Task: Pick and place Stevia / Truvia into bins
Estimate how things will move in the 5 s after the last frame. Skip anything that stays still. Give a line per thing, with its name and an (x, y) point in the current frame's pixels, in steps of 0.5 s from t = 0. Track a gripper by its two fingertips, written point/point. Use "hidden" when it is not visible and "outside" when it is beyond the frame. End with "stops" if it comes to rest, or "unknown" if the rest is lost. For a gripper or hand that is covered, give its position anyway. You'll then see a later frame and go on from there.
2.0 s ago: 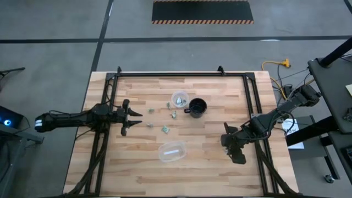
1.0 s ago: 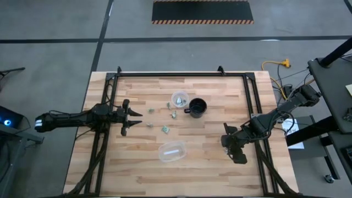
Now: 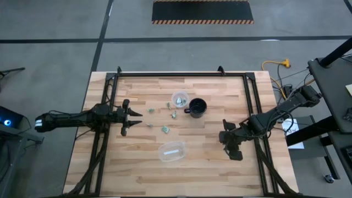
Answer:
green sweetener packet: (228, 150) (228, 150) (229, 150) (229, 150) (229, 150) (229, 150) (229, 151) (229, 150) hidden hidden (200, 123)
robot's right gripper: (224, 149)/(223, 145) (224, 149)/(223, 145) (226, 148)/(225, 142) (231, 148)/(230, 139) (230, 151)/(228, 143) (228, 154)/(225, 146) (229, 154)/(226, 147) (227, 151)/(226, 147) (222, 151)/(222, 151) (205, 138)/(205, 138) (199, 123)/(199, 123)

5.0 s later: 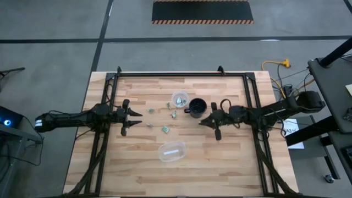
green sweetener packet: (200, 123) hidden (182, 93) (179, 91) (177, 89) (177, 90) (178, 88) (178, 87) (179, 91) (181, 95) (183, 99)
robot's right gripper: (199, 123)/(199, 123) (191, 108)/(191, 108) (181, 94)/(181, 94) (176, 89)/(176, 89) (176, 89)/(176, 89) (177, 90)/(177, 90) (177, 92)/(177, 87) (177, 92)/(177, 86) (179, 90)/(179, 90) (178, 96)/(178, 93) (178, 96)/(177, 90)

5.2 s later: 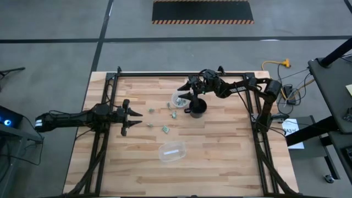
robot's right gripper: (178, 96)/(177, 90) (178, 98)/(178, 93) (178, 111)/(176, 106) (190, 117)/(189, 110) (206, 121)/(205, 114) (215, 125)/(213, 117) (221, 121)/(219, 113) (225, 121)/(223, 113) (223, 119)/(223, 111) stops

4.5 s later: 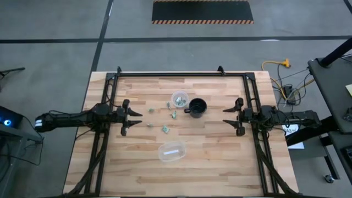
robot's left gripper: (142, 116)/(142, 121) (142, 116)/(142, 121) (142, 112)/(142, 117) (142, 108)/(142, 112) (147, 112)/(146, 117) (153, 121)/(153, 126) (149, 123)/(150, 127) (150, 123)/(151, 127) (149, 121)/(150, 125) (151, 122)/(152, 126) (152, 122)/(153, 126)

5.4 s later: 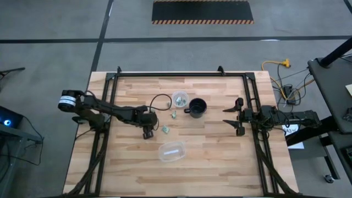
green sweetener packet: hidden hidden (172, 114) (175, 108) (179, 101) (180, 97) (179, 100) hidden hidden hidden (179, 100)
robot's left gripper: (153, 122)/(153, 126) (153, 124)/(153, 125) (168, 115)/(168, 115) (180, 97)/(180, 97) (181, 95)/(181, 95) (180, 95)/(181, 95) (179, 94)/(182, 97) (179, 94)/(182, 97) (181, 97)/(181, 97) (178, 99)/(178, 99) (172, 98)/(172, 99)

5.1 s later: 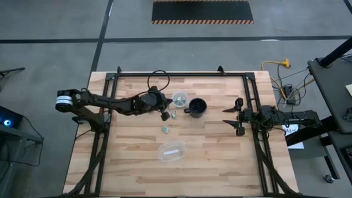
robot's left gripper: (172, 99)/(172, 99) (172, 100)/(173, 102) (168, 100)/(171, 106) (155, 103)/(159, 108) (151, 105)/(155, 110) (149, 107)/(153, 112) (150, 106)/(154, 111) (153, 108)/(153, 108) (163, 106)/(163, 106) (170, 101)/(170, 101) (176, 98)/(176, 98)

